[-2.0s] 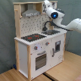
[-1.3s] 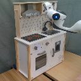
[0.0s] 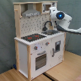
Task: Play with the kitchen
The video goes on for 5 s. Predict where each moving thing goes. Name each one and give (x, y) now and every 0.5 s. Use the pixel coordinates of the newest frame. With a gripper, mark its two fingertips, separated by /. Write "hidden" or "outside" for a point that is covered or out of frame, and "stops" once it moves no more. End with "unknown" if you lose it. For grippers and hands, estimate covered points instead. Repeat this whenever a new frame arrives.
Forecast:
gripper: (50, 13)/(52, 20) (51, 16)/(52, 23) (50, 18)/(52, 25) (49, 21)/(52, 27) (49, 23)/(51, 28) (49, 26)/(51, 30) (50, 28)/(53, 32) (51, 30)/(53, 33) (51, 30)/(52, 33) (50, 31)/(51, 33) (50, 32)/(50, 34)

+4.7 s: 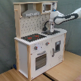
small metal pot: (49, 34) (49, 34) (49, 33) (49, 33) (49, 33) (49, 31) (49, 29) (48, 28) (44, 27) (41, 27) (38, 29)
gripper: (50, 31)/(50, 34) (49, 32)/(50, 35) (48, 34)/(49, 36) (48, 35)/(49, 36) (47, 34)/(47, 34) (49, 33)/(49, 33) (51, 31)/(51, 31) (48, 29)/(48, 29) (44, 29)/(44, 29) (42, 29)/(42, 29) (40, 31)/(40, 31)

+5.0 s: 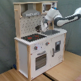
small metal pot: (38, 29) (37, 30) (36, 32) (35, 32) (34, 33) (32, 33) (30, 34) (28, 34) (26, 34) (25, 35) (24, 34)
gripper: (40, 31)/(40, 31) (39, 32)/(39, 32) (38, 33)/(38, 33) (37, 34)/(37, 34) (35, 34)/(35, 34) (33, 35)/(33, 35) (31, 35)/(31, 35) (29, 36)/(29, 36) (27, 36)/(27, 36) (26, 36)/(26, 36) (25, 35)/(25, 35)

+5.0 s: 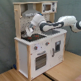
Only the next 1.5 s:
small metal pot: (24, 34) (25, 35) (27, 35) (28, 35)
gripper: (25, 35)/(25, 35) (26, 36)/(26, 36) (28, 38)/(28, 38) (31, 37)/(31, 37)

